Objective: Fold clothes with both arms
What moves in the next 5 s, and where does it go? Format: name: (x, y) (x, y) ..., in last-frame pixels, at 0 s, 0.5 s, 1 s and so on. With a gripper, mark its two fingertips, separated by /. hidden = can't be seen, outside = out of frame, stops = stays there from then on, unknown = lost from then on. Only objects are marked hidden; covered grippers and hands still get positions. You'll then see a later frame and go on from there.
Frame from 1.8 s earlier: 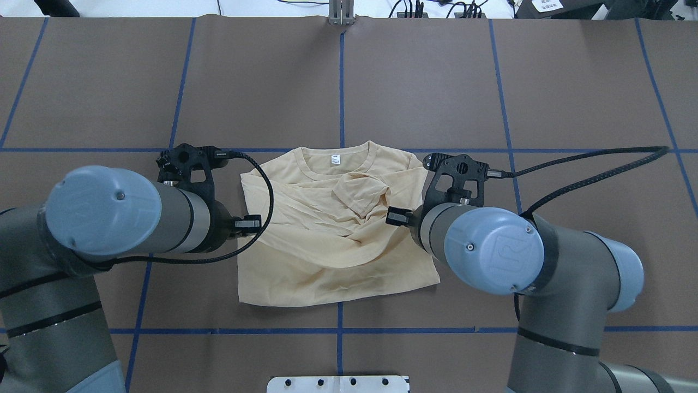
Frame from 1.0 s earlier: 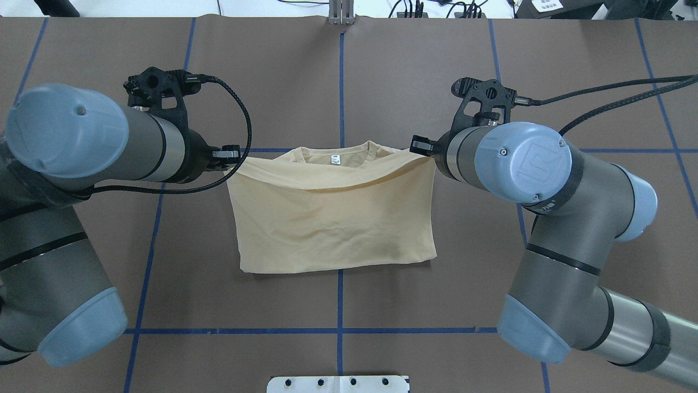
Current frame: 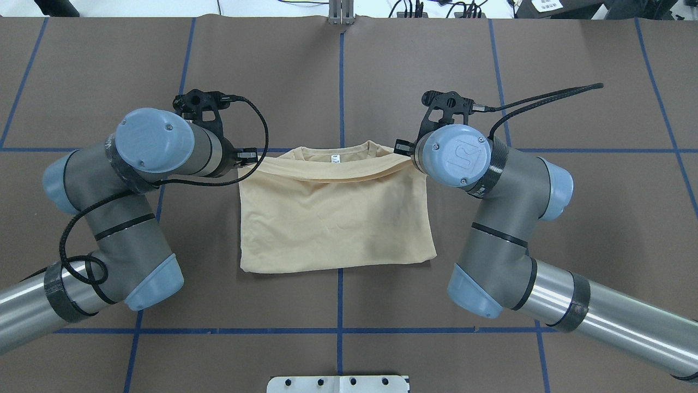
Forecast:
cream T-shirt: (336, 210) (336, 210) (336, 210) (336, 210) (336, 210) (336, 210) (336, 210) (334, 207) (320, 200) (300, 181) (291, 160)
robot's left gripper: (239, 163)/(240, 163) (233, 164)/(244, 163) (212, 169)/(252, 172) (232, 239)/(272, 240) (231, 260)/(268, 261) (242, 266)/(267, 267) (248, 269)/(263, 269) (249, 263)/(250, 263) (212, 204)/(213, 204) (218, 123)/(219, 123) (246, 77)/(248, 77)
robot's right gripper: (421, 153)/(422, 153) (423, 148)/(426, 149) (417, 138)/(453, 142) (423, 138)/(464, 143) (422, 139)/(464, 144) (422, 140)/(464, 144) (423, 140)/(465, 144) (424, 141)/(465, 146) (423, 143)/(464, 147) (421, 145)/(462, 149) (418, 146)/(459, 151)

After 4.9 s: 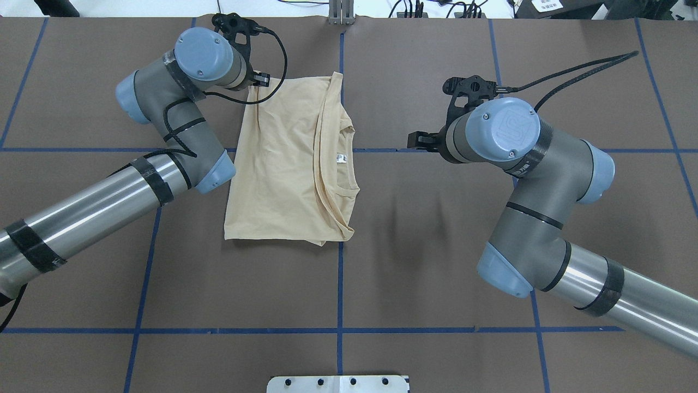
cream T-shirt: (291, 160) (291, 160) (290, 160) (290, 160) (290, 160) (306, 168) (324, 177) (339, 186) stops
robot's left gripper: (248, 81)/(249, 82) (205, 76)/(231, 85) (179, 84)/(214, 98) stops
robot's right gripper: (419, 146)/(460, 150) (388, 149)/(429, 156) (343, 161)/(376, 172) (349, 180)/(368, 187) (347, 187)/(363, 193) (355, 192)/(356, 192) (392, 199)/(392, 200) (414, 213)/(414, 213) (411, 223)/(412, 223) (397, 207)/(422, 210) (360, 193)/(401, 197)

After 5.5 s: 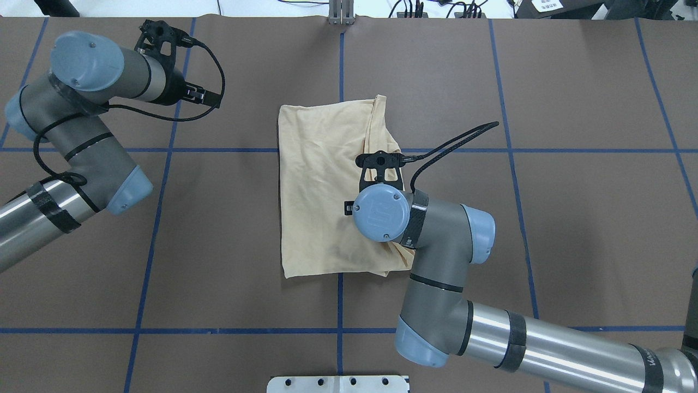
robot's left gripper: (182, 89)/(218, 101) (182, 89)/(218, 101) (185, 93)/(221, 104) (185, 93)/(221, 104) (186, 93)/(221, 104) (185, 93)/(221, 104) (186, 94)/(222, 105) (189, 94)/(225, 104) (226, 141)/(262, 147) (258, 223)/(295, 223) (271, 258)/(297, 258)
robot's right gripper: (363, 207)/(402, 206) (381, 200)/(420, 194) (427, 186)/(466, 176) (425, 175)/(467, 168) (368, 148)/(407, 147) (373, 154)/(410, 152) (410, 155)/(447, 147) (447, 138)/(487, 128) (431, 145)/(473, 142) (429, 162)/(471, 163) (425, 167)/(467, 169)

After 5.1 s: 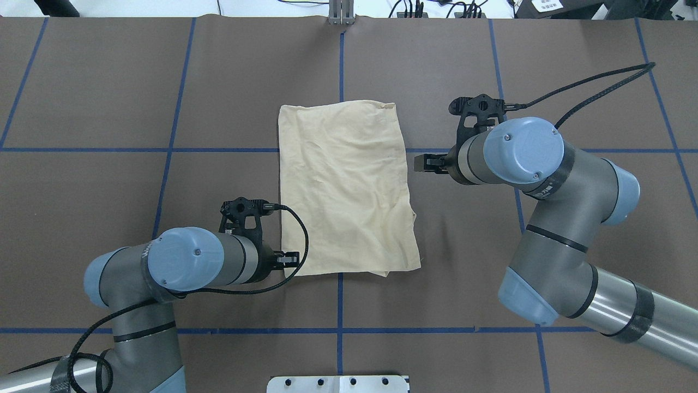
robot's left gripper: (271, 260)/(297, 260) (277, 268)/(296, 268) (281, 274)/(299, 274) (288, 274)/(296, 274) stops
robot's right gripper: (425, 167)/(467, 169) (425, 168)/(467, 170) (425, 169)/(467, 170) (425, 170)/(467, 172) (414, 182)/(455, 187) (383, 218)/(422, 232) (372, 254)/(405, 269) (373, 258)/(400, 270) (373, 249)/(398, 260) stops

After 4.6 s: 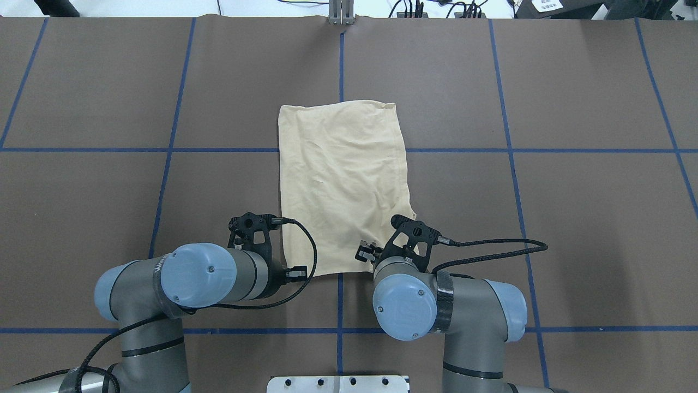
cream T-shirt: (346, 189) (346, 189) (346, 189) (347, 198) (357, 243) (361, 260) (361, 250) (361, 239) (361, 232) (363, 228) (363, 224)
robot's left gripper: (292, 275)/(293, 275) (293, 275)/(294, 275) (295, 276)/(296, 276) (299, 277)/(300, 277) (300, 308)/(301, 308) (294, 320)/(295, 320) (300, 282)/(301, 282) (298, 221)/(299, 221) (297, 196)/(298, 196) (298, 193)/(299, 193) (279, 175)/(302, 174)
robot's right gripper: (374, 248)/(405, 261) (374, 249)/(395, 258) (384, 252)/(386, 253) (382, 250)/(384, 251) (386, 309)/(389, 310) (396, 311)/(399, 312) (396, 263)/(398, 265) (396, 229)/(398, 230) (399, 217)/(402, 218) (393, 196)/(395, 196) (389, 166)/(412, 172)

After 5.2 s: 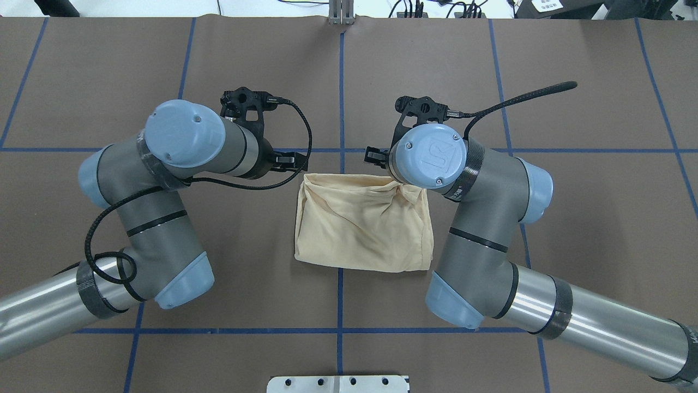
robot's left gripper: (261, 165)/(298, 167) (246, 160)/(287, 166) (246, 160)/(287, 166) (246, 161)/(287, 166) (246, 160)/(287, 165) (246, 160)/(287, 165) (197, 162)/(239, 172) (73, 125)/(118, 147) outside outside outside
robot's right gripper: (380, 163)/(413, 171) (356, 202)/(396, 208) (359, 217)/(388, 220) (376, 180)/(380, 180) (399, 135)/(404, 136) (405, 121)/(428, 122) (477, 117)/(521, 115) (618, 124)/(663, 114) outside outside outside

